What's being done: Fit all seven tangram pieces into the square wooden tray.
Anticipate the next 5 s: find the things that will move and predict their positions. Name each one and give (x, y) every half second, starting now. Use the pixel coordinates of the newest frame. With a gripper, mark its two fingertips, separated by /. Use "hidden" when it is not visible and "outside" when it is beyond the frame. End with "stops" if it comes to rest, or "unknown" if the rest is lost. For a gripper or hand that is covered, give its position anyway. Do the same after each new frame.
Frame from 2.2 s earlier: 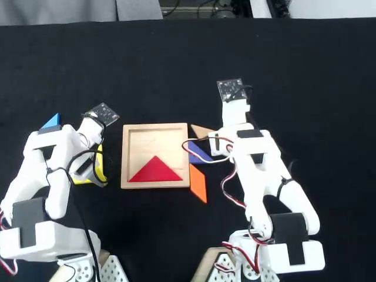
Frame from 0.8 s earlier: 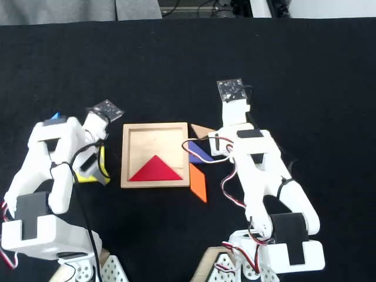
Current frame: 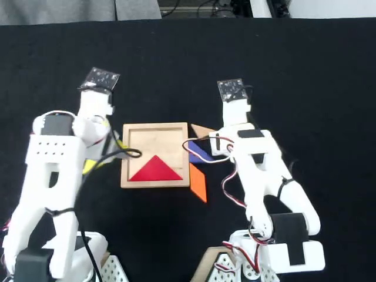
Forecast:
yellow large triangle: (93, 151) (133, 152) (133, 151) (133, 151) (133, 150) (135, 152) (137, 154) stops
left gripper: (86, 150)/(123, 147) (123, 154)/(158, 147) (122, 154)/(154, 147) (121, 153)/(150, 146) (120, 153)/(146, 146) (118, 153)/(151, 146) (117, 153)/(156, 145) (120, 142)/(156, 134) (135, 133)/(156, 131) (146, 139)/(158, 140) (143, 142)/(153, 144)
right gripper: (231, 154)/(240, 153) (236, 153)/(245, 152) (236, 153)/(245, 151) (236, 152)/(245, 151) (236, 152)/(245, 151) (236, 152)/(245, 151) (236, 152)/(245, 151) (239, 152)/(248, 151) (245, 152)/(253, 151) stops

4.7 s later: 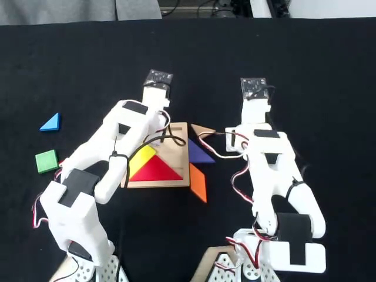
yellow large triangle: (137, 155) (135, 156) (133, 158) (132, 159) (132, 159) (132, 159) (132, 159) (132, 159) (132, 159) (130, 159) (135, 159)
left gripper: (148, 143)/(158, 145) (140, 142)/(150, 144) (133, 142)/(142, 144) (123, 142)/(132, 144) (111, 143)/(120, 144) (99, 145)/(109, 143) (98, 157)/(109, 156) (105, 176)/(115, 177) (115, 188)/(124, 190) (123, 192)/(132, 195) (104, 183)/(115, 184)

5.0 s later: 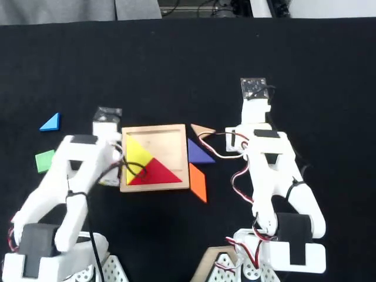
orange parallelogram: (198, 183) (198, 183) (198, 183) (198, 183) (198, 183) (198, 183) hidden hidden hidden hidden (207, 169)
left gripper: (104, 183)/(115, 184) (106, 190)/(119, 192) (129, 195)/(138, 199) (123, 188)/(132, 191) (97, 181)/(107, 180) (84, 177)/(93, 174) stops
right gripper: (247, 152)/(256, 151) (247, 152)/(256, 151) (247, 152)/(256, 151) (247, 152)/(256, 151) (246, 155)/(255, 154) (224, 169)/(233, 166) (201, 187)/(211, 181) (198, 193)/(212, 181) (199, 193)/(215, 178) (206, 186)/(223, 172) (210, 181)/(227, 168)

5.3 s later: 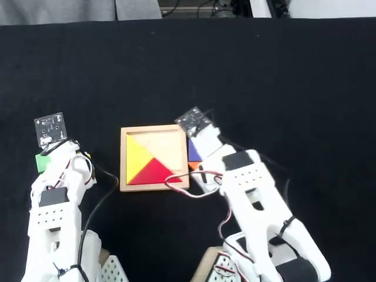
orange parallelogram: (207, 169) (207, 169) (207, 168) hidden hidden hidden hidden (179, 146) (175, 153) (170, 162) (174, 162)
right gripper: (207, 182)/(224, 168) (203, 183)/(220, 169) (200, 178)/(216, 163) (200, 177)/(214, 164) (199, 175)/(211, 164) (194, 170)/(205, 160) (185, 161)/(198, 153) (177, 153)/(190, 147) (171, 155)/(184, 151) (164, 160)/(179, 157) (164, 160)/(180, 157)

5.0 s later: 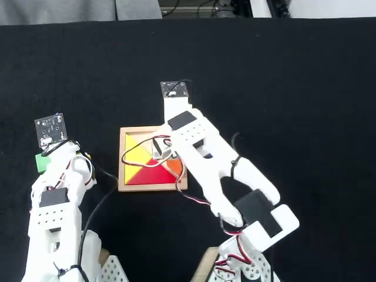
right gripper: (164, 160)/(180, 157) (163, 157)/(182, 152) (166, 152)/(180, 147) (169, 146)/(179, 141) (169, 144)/(177, 140) (185, 140)/(194, 137) (213, 132)/(223, 129) (213, 130)/(225, 122) (203, 137)/(215, 123) (200, 141)/(210, 125) (199, 140)/(207, 125)

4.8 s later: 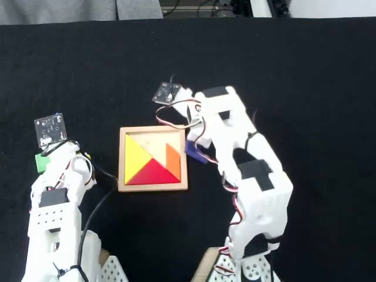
tan small triangle: hidden hidden hidden hidden hidden (163, 156) hidden (157, 146) (157, 143) (157, 143) (160, 151)
right gripper: (199, 140)/(208, 125) (199, 139)/(207, 126) (202, 134)/(210, 123) (193, 137)/(202, 129) (173, 148)/(184, 143) (157, 156)/(170, 154) (148, 160)/(169, 155) (159, 143)/(174, 139) (157, 138)/(168, 135) (157, 137)/(167, 135) (157, 141)/(167, 138)

